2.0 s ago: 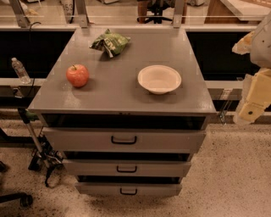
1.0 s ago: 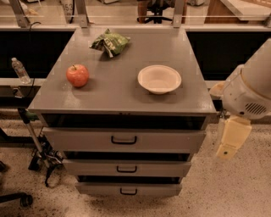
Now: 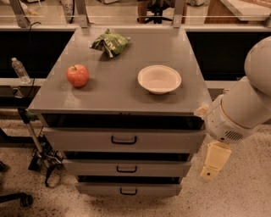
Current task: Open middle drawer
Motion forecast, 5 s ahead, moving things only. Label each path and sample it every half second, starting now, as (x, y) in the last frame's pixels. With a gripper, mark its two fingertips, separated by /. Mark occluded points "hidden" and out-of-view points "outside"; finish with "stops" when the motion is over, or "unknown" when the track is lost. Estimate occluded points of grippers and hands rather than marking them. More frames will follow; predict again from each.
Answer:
robot gripper: (195, 113)/(202, 180) (191, 125)/(198, 191) (185, 136)/(193, 200) (177, 145)/(183, 204) (169, 152)/(174, 207) (169, 155)/(173, 208) (168, 158)/(172, 209) (167, 159)/(170, 209) (167, 161)/(169, 209) (166, 161)/(168, 207) (166, 159)/(167, 204)

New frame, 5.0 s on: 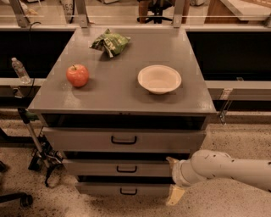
robot gripper: (166, 159)/(167, 204) (166, 156)/(165, 201) (165, 154)/(164, 197) (164, 154)/(162, 192) (160, 159)/(158, 182) (159, 162)/(159, 175) (159, 166)/(158, 175) (159, 166)/(158, 175) (159, 167)/(159, 177) stops

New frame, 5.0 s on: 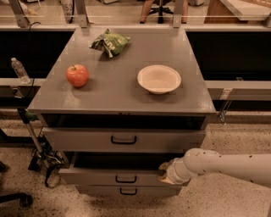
robot gripper: (159, 168)/(159, 178) (159, 169)/(159, 179) (159, 170)/(159, 180) (159, 170)/(159, 180) (159, 173)/(159, 182) (159, 175)/(159, 185) stops

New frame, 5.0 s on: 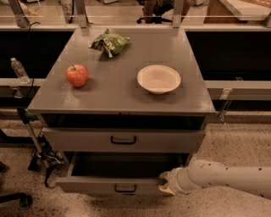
robot gripper: (159, 176)/(159, 187) (159, 176)/(159, 187) (159, 176)/(159, 187) (159, 176)/(159, 187) (159, 176)/(159, 187) (162, 167)/(162, 206) (163, 164)/(163, 212) (163, 166)/(163, 207) (161, 175)/(160, 196) (161, 177)/(160, 196) (161, 179)/(160, 196)

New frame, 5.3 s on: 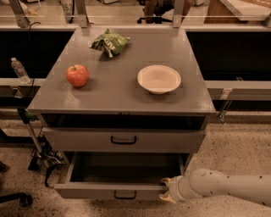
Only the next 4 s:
gray drawer with black handle: (125, 178) (125, 179) (125, 180) (124, 184) stops
robot gripper: (161, 181)/(160, 196) (161, 182)/(160, 197) (161, 183)/(160, 198) (161, 190)/(160, 206) (161, 190)/(160, 206) (161, 190)/(160, 206) (162, 185)/(162, 212) (164, 178)/(165, 215) (166, 177)/(168, 215)

